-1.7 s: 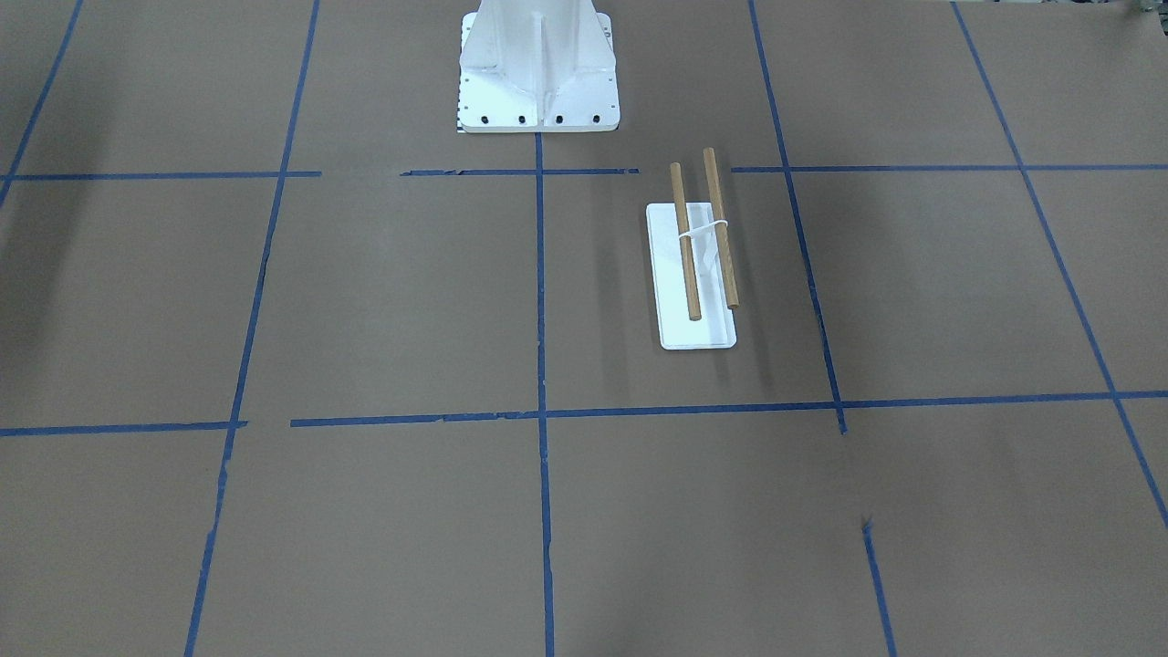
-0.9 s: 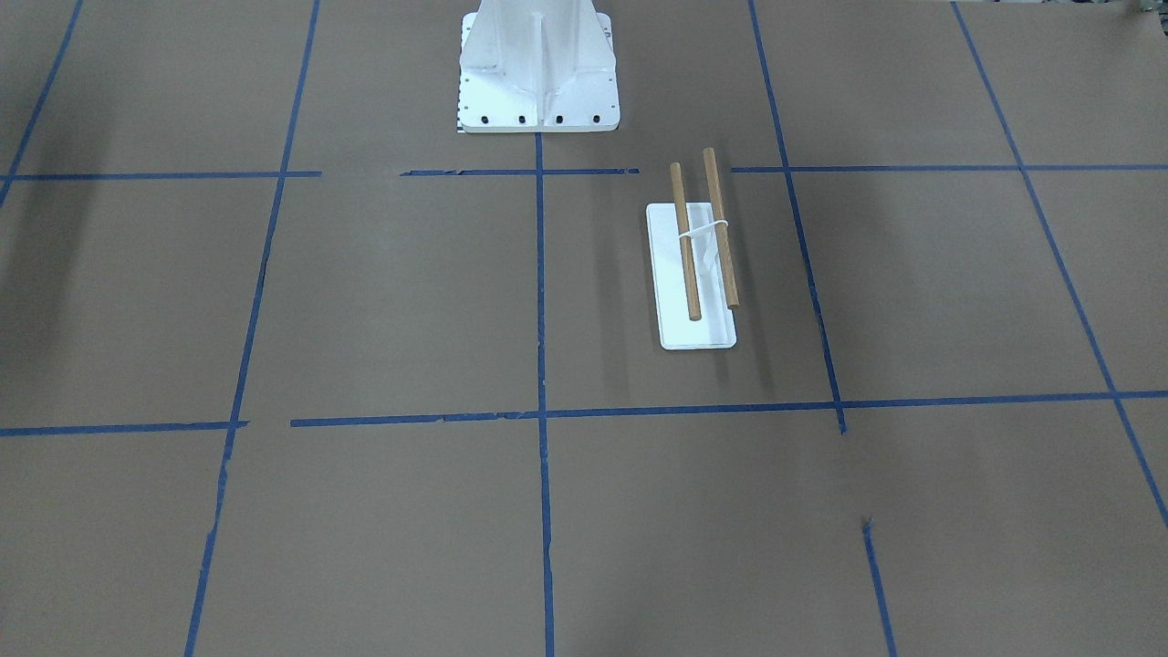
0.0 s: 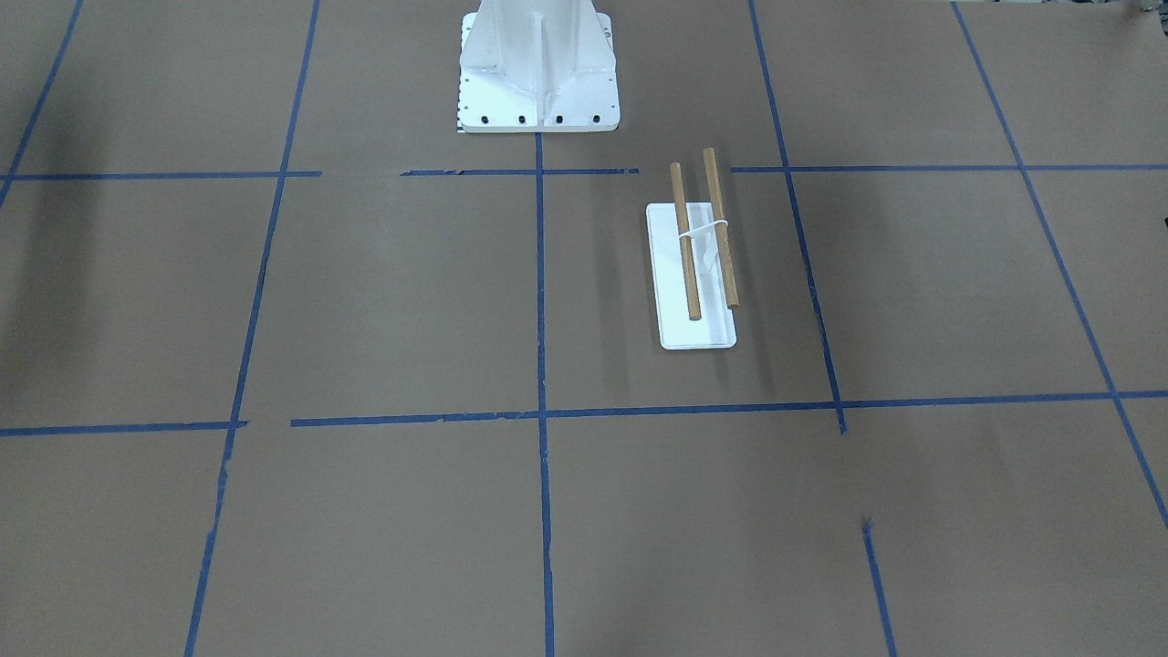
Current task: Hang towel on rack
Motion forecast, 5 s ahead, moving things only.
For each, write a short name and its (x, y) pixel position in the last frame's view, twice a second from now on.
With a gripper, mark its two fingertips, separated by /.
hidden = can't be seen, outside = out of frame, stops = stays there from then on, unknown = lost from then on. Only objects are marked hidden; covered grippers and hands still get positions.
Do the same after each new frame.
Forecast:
purple towel: hidden hidden hidden hidden hidden hidden hidden hidden hidden (77, 234) (207, 215)
robot's left gripper: outside/(1159, 224) outside/(1150, 213) outside/(1138, 210) outside/(1136, 209) outside/(1135, 209) outside/(1135, 209) outside/(1135, 208) outside/(1135, 204) outside/(1134, 202) (1108, 224)/(1044, 207) (915, 217)/(866, 214)
robot's right gripper: outside outside outside outside outside outside outside outside outside outside (128, 90)/(127, 90)

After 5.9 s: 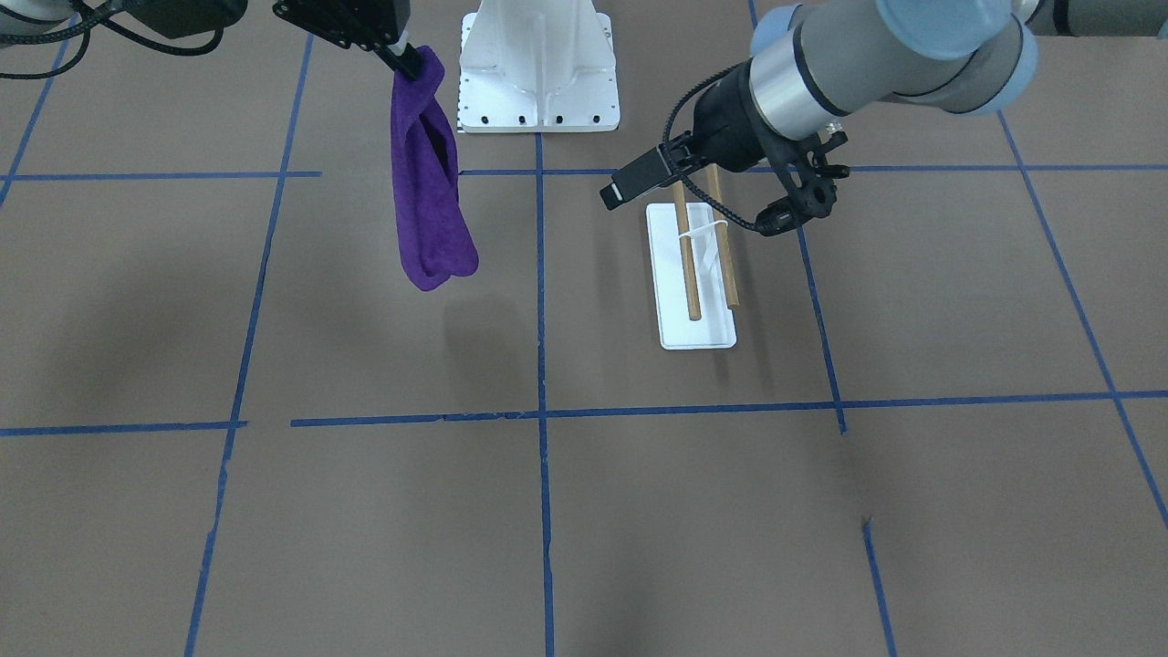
purple towel: (429, 181) (457, 183) (485, 186) (494, 166) (499, 151) (495, 148) (518, 176) (546, 209) (573, 243) (642, 255) (694, 264)
robot's left gripper: (655, 183)/(603, 205) (585, 195)/(531, 226) (554, 212)/(501, 246) (536, 235)/(489, 271) (521, 247)/(492, 269) (514, 249)/(495, 264) (508, 247)/(507, 248) (515, 247)/(513, 248) (569, 224)/(568, 224) (690, 231)/(689, 231) (740, 239)/(739, 240)
robot's right gripper: (399, 69)/(397, 69) (445, 92)/(444, 93) (467, 76)/(466, 77) (490, 48)/(488, 49) (493, 26)/(492, 26) (490, 22)/(489, 23) (476, 27)/(474, 28) (430, 27)/(372, 65) (365, 71)/(292, 111) (312, 113)/(239, 145) (306, 115)/(234, 147)

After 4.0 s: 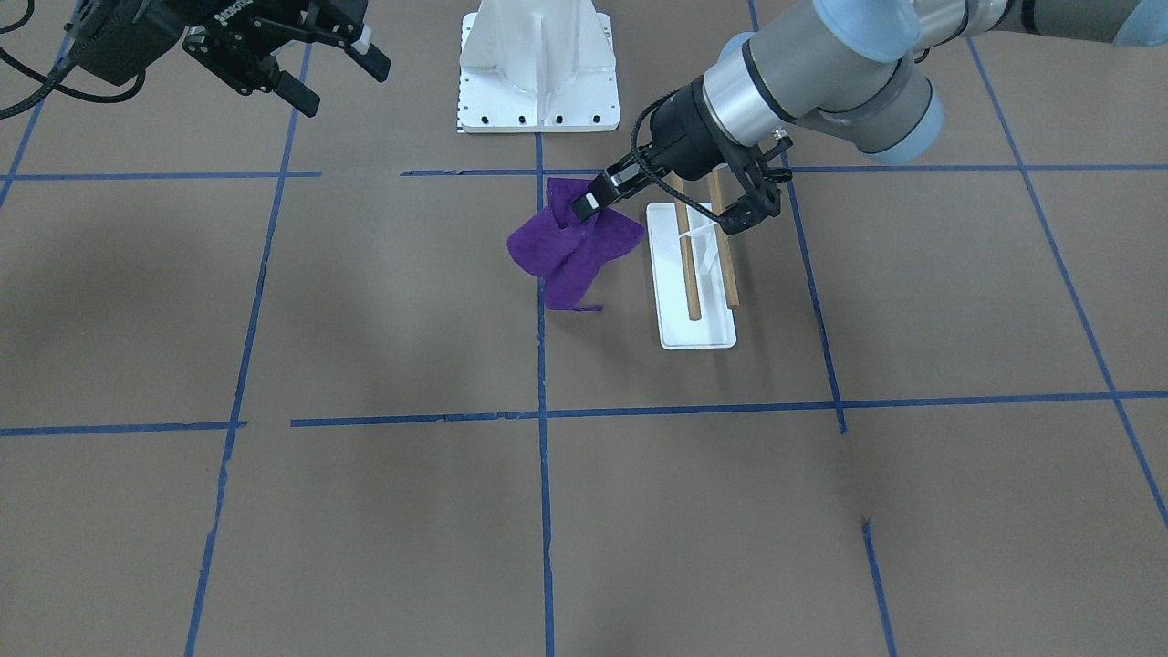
purple towel: (573, 243) (642, 255) (694, 264) (704, 261) (713, 258) stops
robot's left gripper: (569, 224)/(568, 224) (690, 231)/(689, 231) (740, 239)/(739, 240) (780, 248)/(779, 248) (797, 257)/(793, 258) (824, 266)/(799, 276) (898, 278)/(860, 281) (1071, 298)/(1014, 288) outside/(1155, 275) outside outside
robot's right gripper: (365, 71)/(292, 111) (312, 113)/(239, 145) (306, 115)/(234, 147) (296, 112)/(224, 144) (294, 107)/(222, 140) (289, 111)/(217, 143) (169, 176)/(102, 190) outside outside outside outside

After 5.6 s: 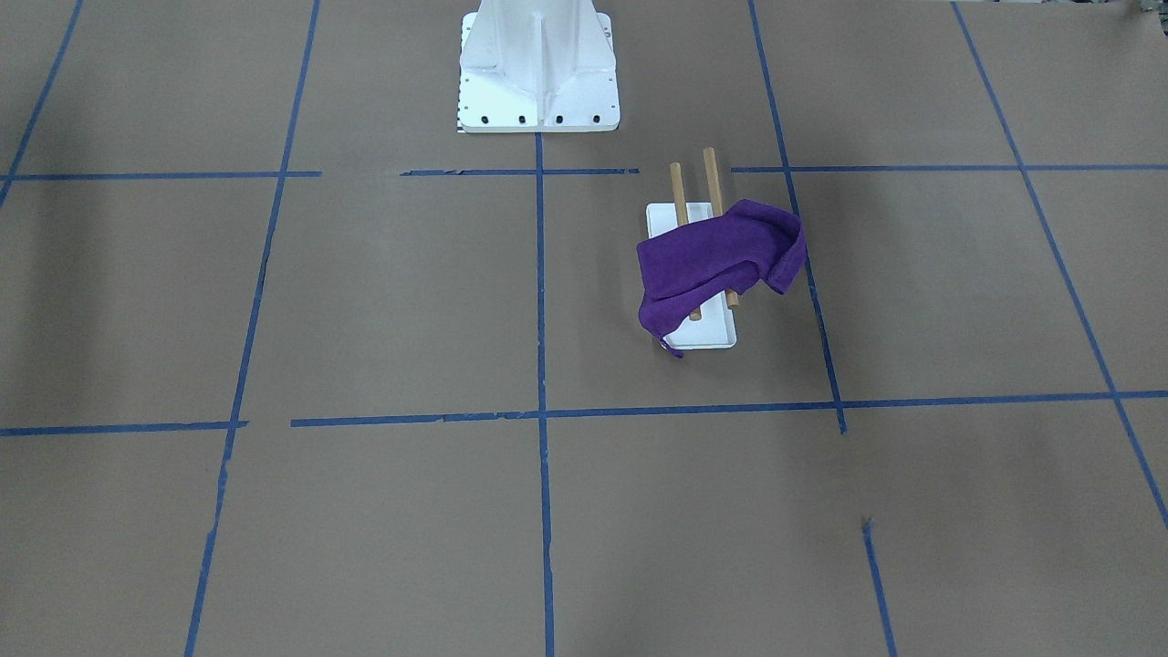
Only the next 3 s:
robot's left gripper: outside outside outside outside/(1166, 230) outside/(1166, 235) outside/(1165, 233) outside/(1153, 210)

